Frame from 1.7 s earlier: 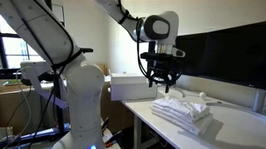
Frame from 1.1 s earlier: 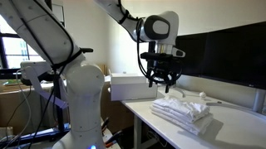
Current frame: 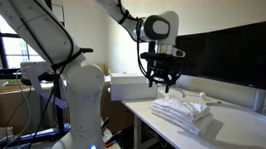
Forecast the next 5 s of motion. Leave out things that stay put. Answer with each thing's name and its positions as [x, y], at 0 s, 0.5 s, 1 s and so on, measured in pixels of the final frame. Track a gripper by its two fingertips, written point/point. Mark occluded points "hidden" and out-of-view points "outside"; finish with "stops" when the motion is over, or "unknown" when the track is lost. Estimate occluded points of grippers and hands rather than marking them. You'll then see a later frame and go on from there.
gripper: [166, 93]/[151, 88] [166, 93]/[151, 88] [166, 93]/[151, 88] [166, 93]/[151, 88] [165, 92]/[151, 87] [161, 90]/[150, 83] [166, 91]/[158, 82] [168, 94]/[163, 82] [173, 99]/[170, 85] [176, 103]/[176, 88] [179, 110]/[180, 93]

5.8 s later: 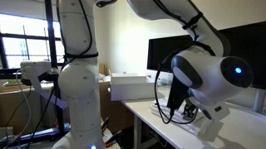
white folded cloth: [182, 106] [182, 106] [182, 106] [182, 106] [182, 106] [182, 106] [181, 106] [181, 104] [180, 99] [180, 94] [176, 87]
gripper: [183, 114]/[185, 98] [186, 116]/[189, 100] [189, 111]/[190, 95] [187, 113]/[189, 97] [184, 116]/[186, 100] [183, 114]/[185, 98] [181, 111]/[181, 102] [180, 109]/[180, 106] [180, 107]/[179, 104] [178, 93]/[176, 91] [177, 78]/[175, 77]

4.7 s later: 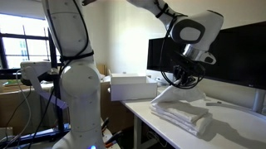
white folded cloth: [180, 93] [175, 84] [170, 74] [163, 69] [156, 63] [148, 59] [145, 59] [144, 58] [141, 62] [135, 65] [130, 68]
gripper: [178, 88]/[176, 86] [177, 74]/[174, 72] [171, 63]/[169, 63] [164, 53]/[162, 53] [156, 48]/[154, 48] [149, 48]/[147, 49] [146, 47]/[144, 47] [146, 48]/[144, 48] [145, 50]/[143, 50] [133, 57]/[132, 57] [127, 59]/[125, 59]

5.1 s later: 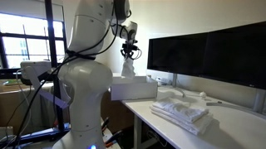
white folded cloth: [128, 69] [127, 73] [129, 73] [128, 74] [126, 76] [123, 79] [127, 81] [129, 81] [130, 82] [132, 84] [133, 84]
gripper: [126, 60]/[125, 60] [126, 63]/[124, 63] [128, 63]/[126, 63] [130, 63]/[128, 62] [122, 66]/[120, 65] [122, 69]/[121, 68] [127, 72]/[126, 71] [129, 74]/[128, 73] [129, 75]/[128, 74] [130, 76]/[127, 73] [133, 76]/[127, 70]

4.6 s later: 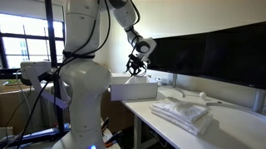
gripper: [131, 76]/[127, 72] [134, 75]/[127, 69] [139, 71]/[130, 67] [143, 63]/[133, 61] [147, 54]/[136, 54] [152, 46]/[139, 47] [160, 47]/[147, 47] [167, 60]/[154, 60] [168, 75]/[156, 73] [168, 78]/[155, 75] [168, 78]/[155, 75]

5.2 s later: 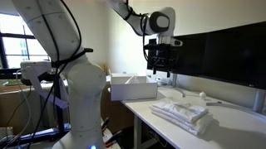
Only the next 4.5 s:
gripper: [168, 78]/[155, 75] [168, 77]/[155, 75] [157, 73]/[145, 72] [149, 72]/[138, 71] [140, 74]/[131, 71] [139, 76]/[131, 73] [137, 75]/[130, 73] [133, 76]/[130, 75] [133, 80]/[132, 79] [138, 81]/[136, 78]

